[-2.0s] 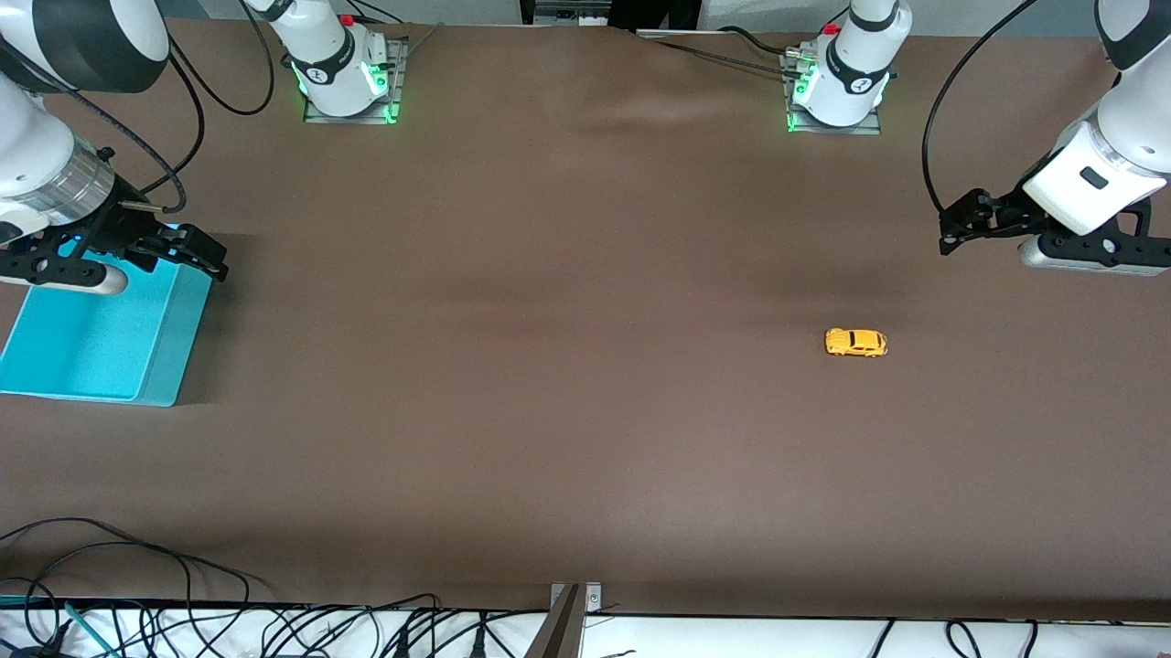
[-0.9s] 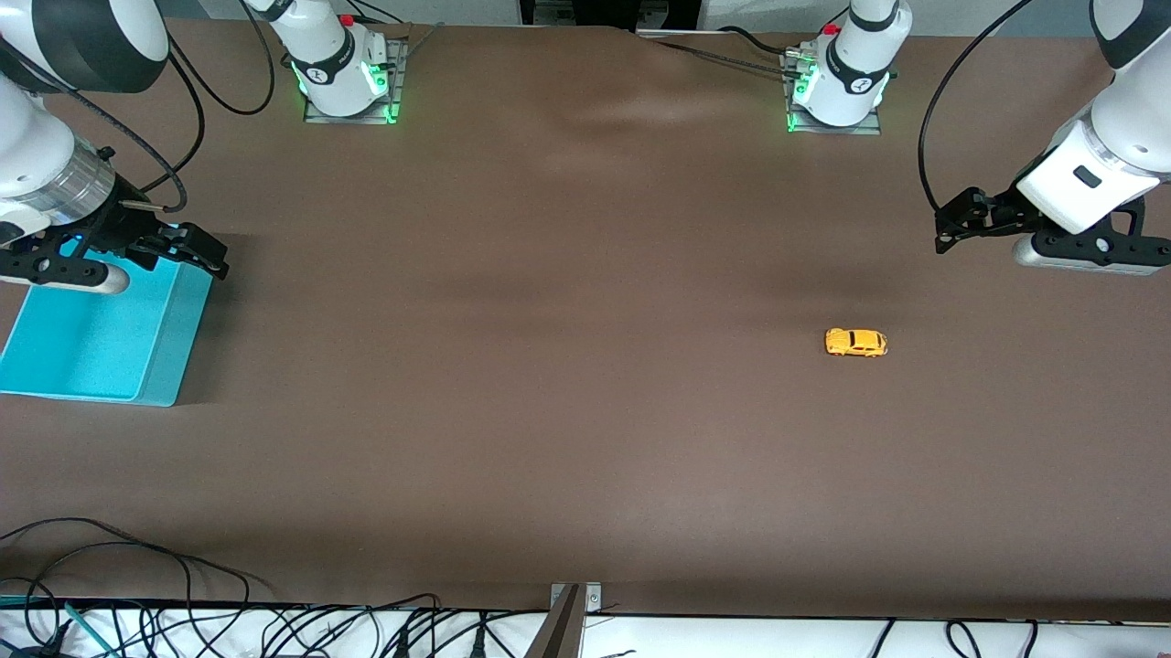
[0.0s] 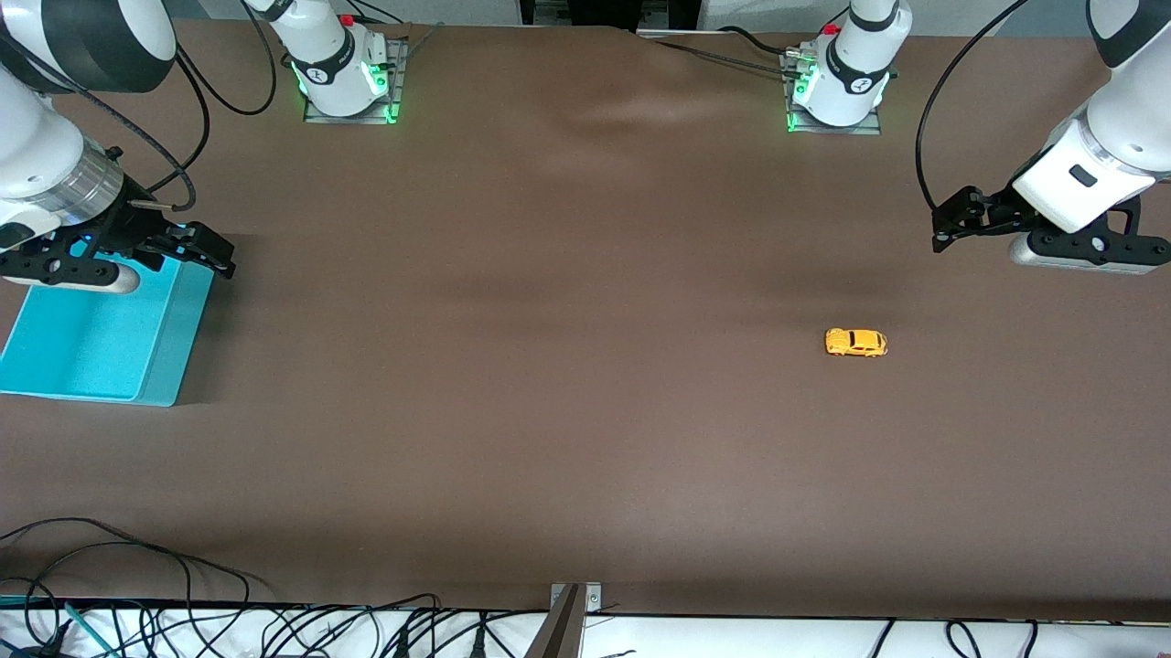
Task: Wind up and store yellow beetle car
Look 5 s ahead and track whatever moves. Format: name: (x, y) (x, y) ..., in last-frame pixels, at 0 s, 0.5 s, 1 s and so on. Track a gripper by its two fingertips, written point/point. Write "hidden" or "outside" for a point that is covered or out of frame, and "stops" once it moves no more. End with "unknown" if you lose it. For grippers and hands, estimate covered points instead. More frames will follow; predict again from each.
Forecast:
robot's left gripper: (938, 244)/(1009, 251) (938, 244)/(1009, 251) (937, 244)/(1009, 251) (937, 244)/(1009, 251) (925, 248)/(995, 256) (918, 255)/(982, 278) (905, 275)/(954, 315) (891, 301)/(922, 348) (874, 321)/(889, 369) (865, 315)/(873, 361) (864, 321)/(869, 363)

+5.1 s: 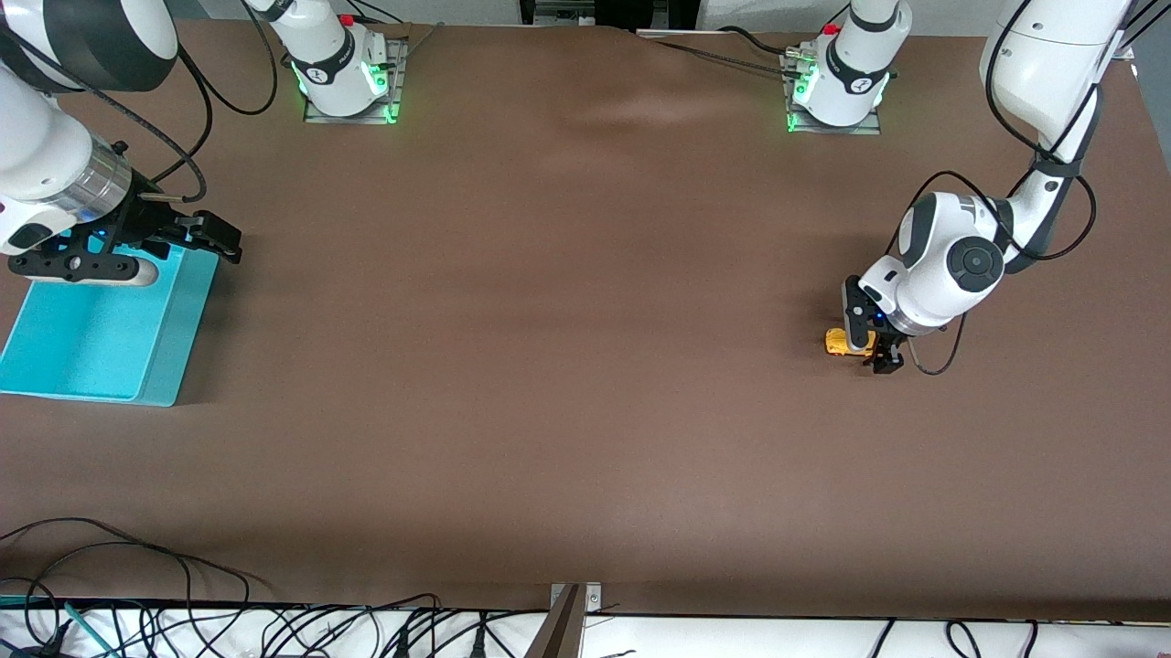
yellow beetle toy car: (854, 342) (854, 342) (858, 342) (906, 344) (956, 345) (954, 345) (842, 342) (608, 344) (398, 352) (231, 362) (231, 362)
robot's left gripper: (864, 321)/(868, 362) (854, 332)/(856, 354) (858, 332)/(860, 353) (904, 333)/(906, 355) (958, 336)/(961, 358) (957, 329)/(961, 363) (994, 310)/(996, 360) (1003, 304)/(1007, 358) (990, 295)/(998, 351) (994, 289)/(1013, 346) (974, 276)/(1015, 328)

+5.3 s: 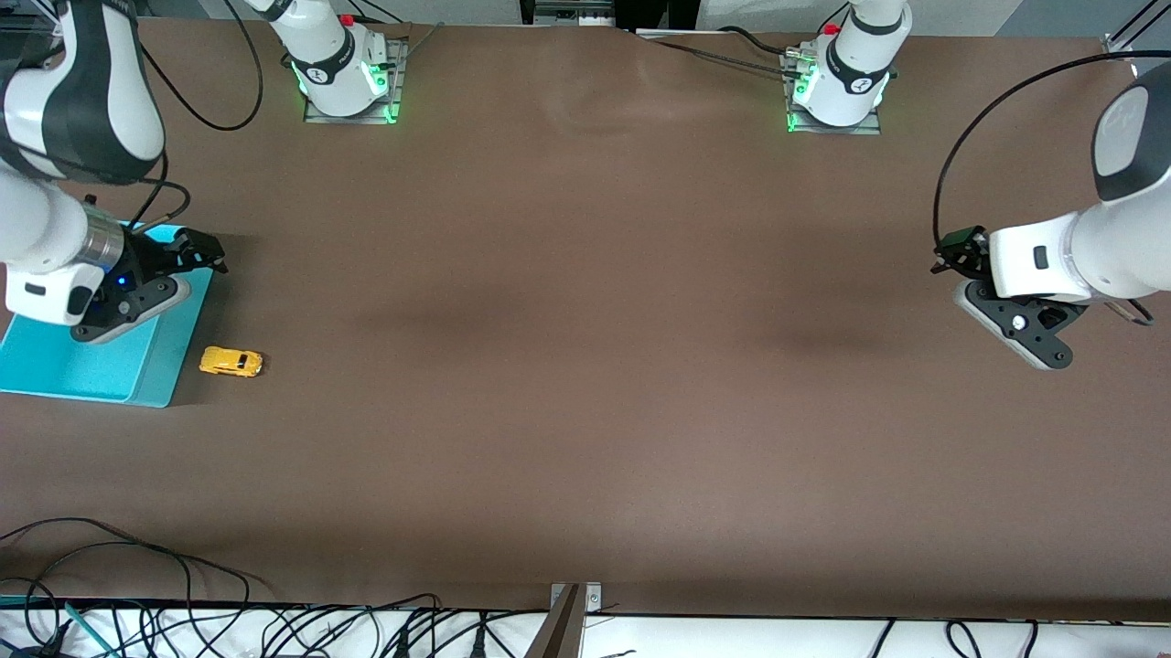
yellow beetle toy car: (231, 362) (231, 362) (231, 362) (231, 362) (231, 361) (232, 360) (213, 351) (168, 334) (121, 314) stops
robot's left gripper: (939, 267)/(992, 310) (910, 267)/(973, 299) (937, 269)/(1005, 291) (939, 242)/(1010, 258) (948, 227)/(1019, 242) (945, 233)/(1015, 247) (946, 233)/(1016, 247) (946, 233)/(1016, 247) (945, 232)/(1015, 247) (944, 232)/(1014, 247) (933, 230)/(1003, 247)
robot's right gripper: (165, 300)/(220, 269) (172, 359)/(203, 310) (197, 376)/(218, 328) (203, 380)/(220, 333) (212, 376)/(226, 336) (219, 365)/(226, 344) (210, 370)/(218, 348) (152, 342)/(162, 319) (90, 315)/(101, 292) (105, 312)/(116, 291) (119, 312)/(128, 292)

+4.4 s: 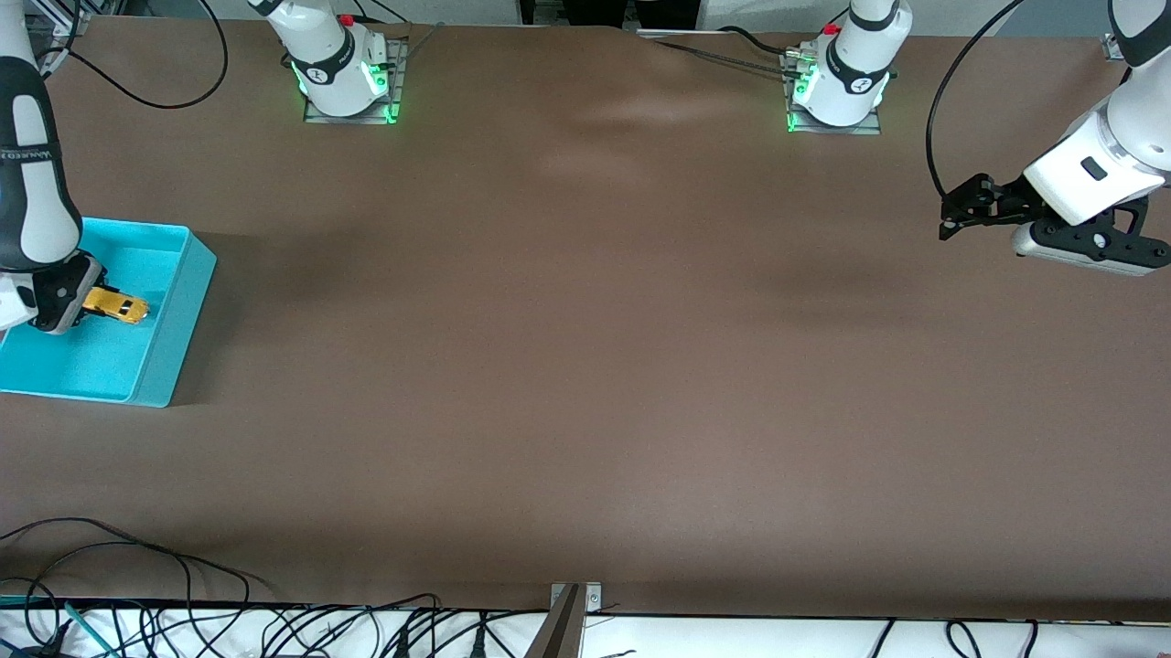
robot's right gripper: (102, 311)/(113, 290) (115, 312)/(124, 292) (120, 312)/(130, 293) (113, 324)/(132, 285) (78, 331)/(107, 285) (33, 310)/(83, 267) (58, 280)/(124, 258) (119, 274)/(185, 268) (98, 232)/(168, 237) (85, 222)/(156, 231) (85, 221)/(156, 232)

